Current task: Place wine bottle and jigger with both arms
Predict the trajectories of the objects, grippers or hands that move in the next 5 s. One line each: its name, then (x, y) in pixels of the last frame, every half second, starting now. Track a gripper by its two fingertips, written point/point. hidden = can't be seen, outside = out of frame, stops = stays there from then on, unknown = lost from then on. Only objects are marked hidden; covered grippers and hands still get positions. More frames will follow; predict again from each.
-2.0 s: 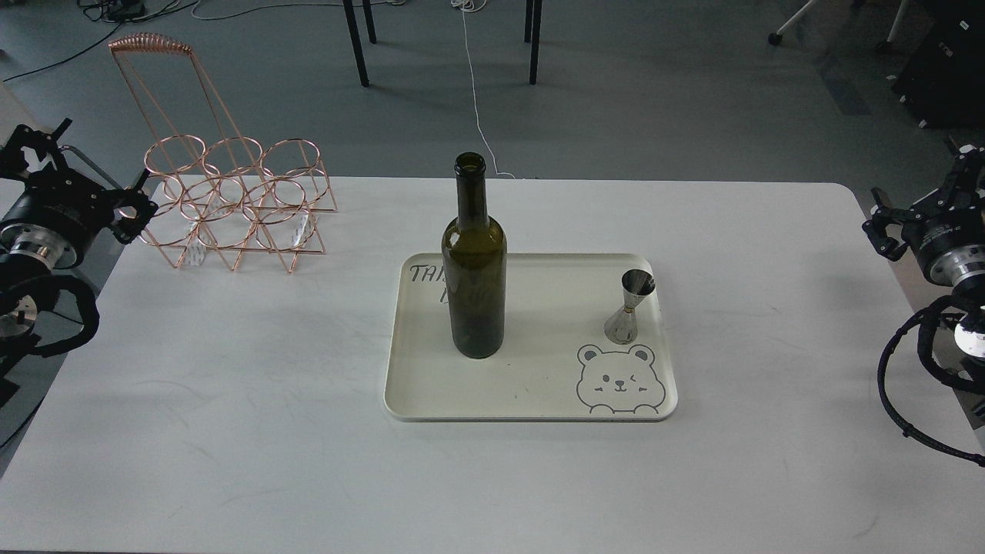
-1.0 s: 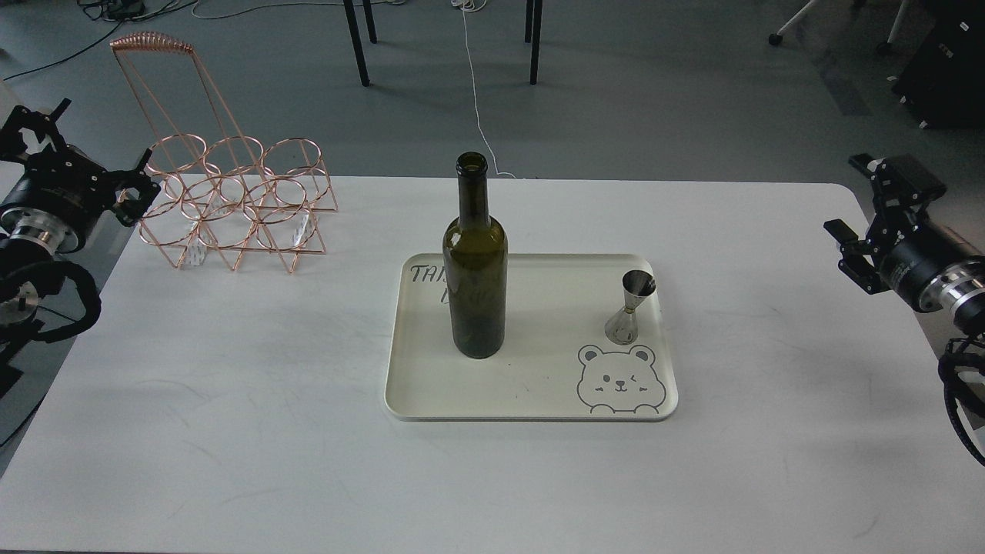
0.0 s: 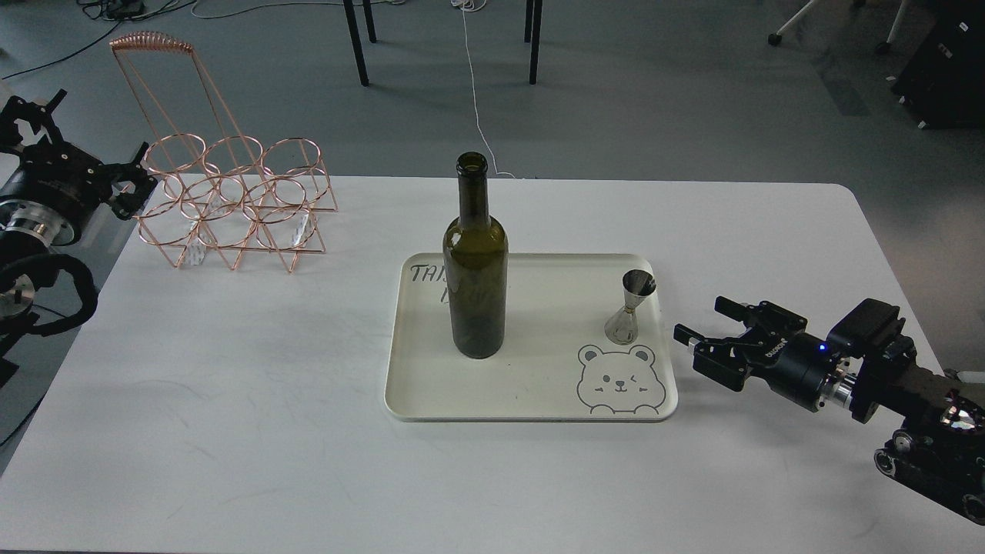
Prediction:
steel jigger: (630, 306) (630, 306) (630, 298) (722, 277) (766, 296) (777, 309) stops
robot's left gripper: (62, 93)/(139, 139) (21, 77)/(104, 126) (15, 75)/(99, 124) (10, 73)/(95, 122) (10, 69)/(95, 119) (10, 62)/(95, 112) outside/(74, 107) (20, 31)/(65, 112) (281, 172)/(242, 188) (431, 226)/(387, 182) (495, 190)/(457, 158)
robot's right gripper: (672, 324)/(698, 305) (617, 313)/(634, 297) (625, 299)/(625, 298) (712, 254)/(712, 253) (767, 303)/(772, 301) (764, 309)/(792, 297) (842, 323)/(892, 313) (913, 76)/(944, 108) outside/(902, 62) outside/(908, 57) outside/(903, 57)

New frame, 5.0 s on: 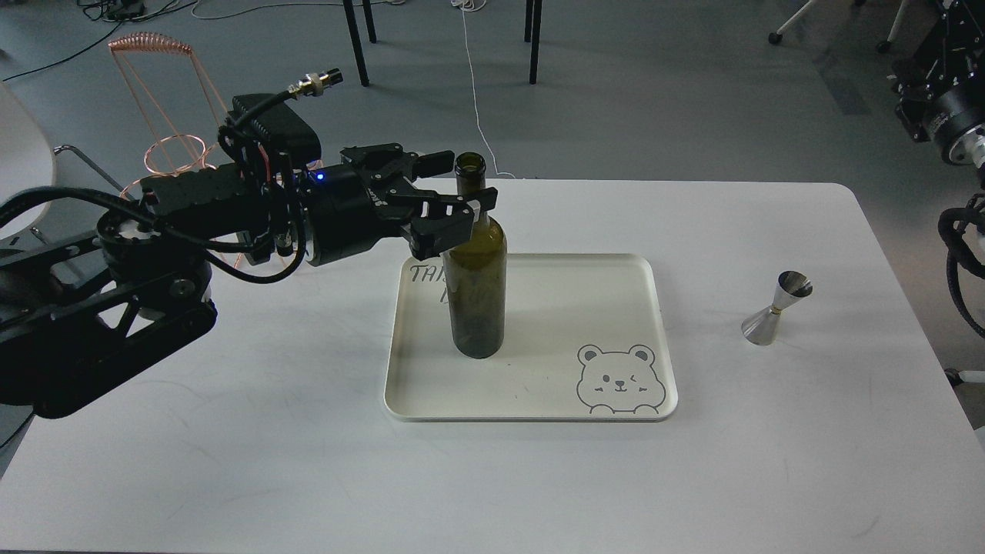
dark green wine bottle: (476, 269) (478, 263) (404, 143) (214, 94) (211, 109) (227, 104) (245, 127) (267, 173) stops
robot's left gripper: (495, 189)/(457, 158) (488, 172)/(483, 168) (389, 10)/(383, 8) outside outside outside (207, 3)/(198, 1) (267, 75)/(231, 67) (267, 75)/(225, 72) (256, 75)/(228, 74) (255, 72)/(237, 71)

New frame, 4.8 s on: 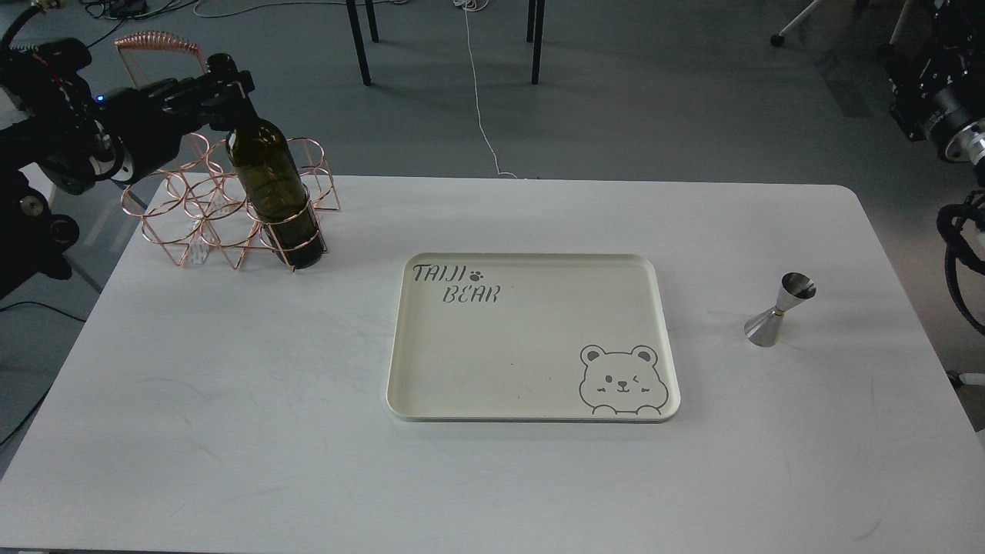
robot's left gripper: (263, 76)/(213, 74) (240, 71)/(235, 71) (261, 67)/(210, 66) (258, 64)/(220, 64) (244, 68)/(236, 68) (261, 64)/(210, 64) (247, 66)/(244, 66) (266, 57)/(215, 61) (248, 61)/(244, 62) (269, 70)/(229, 69) (270, 72)/(226, 71)

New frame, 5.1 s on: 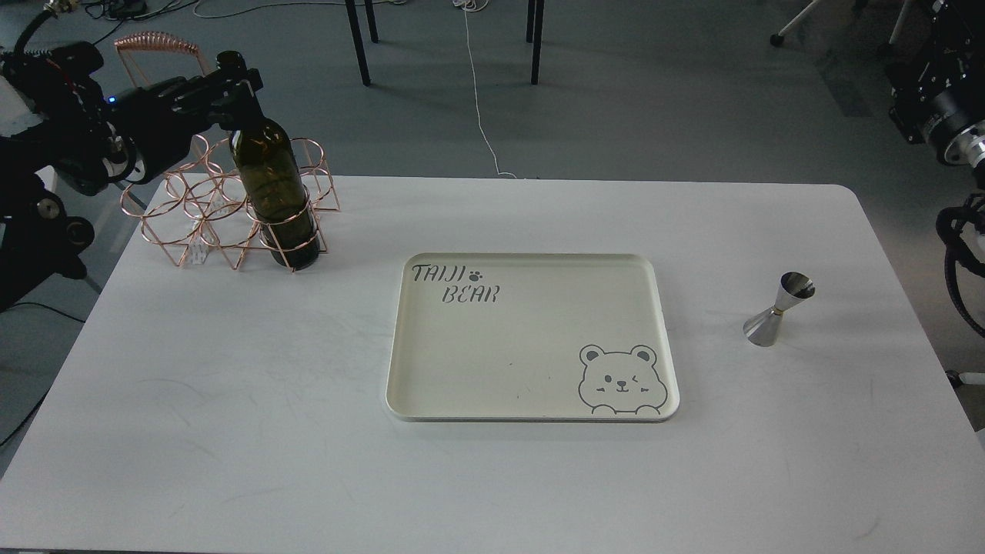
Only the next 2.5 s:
robot's left gripper: (271, 75)/(224, 73) (273, 97)/(227, 94) (263, 96)/(250, 95) (275, 91)/(228, 89) (272, 80)/(222, 78) outside/(129, 30)

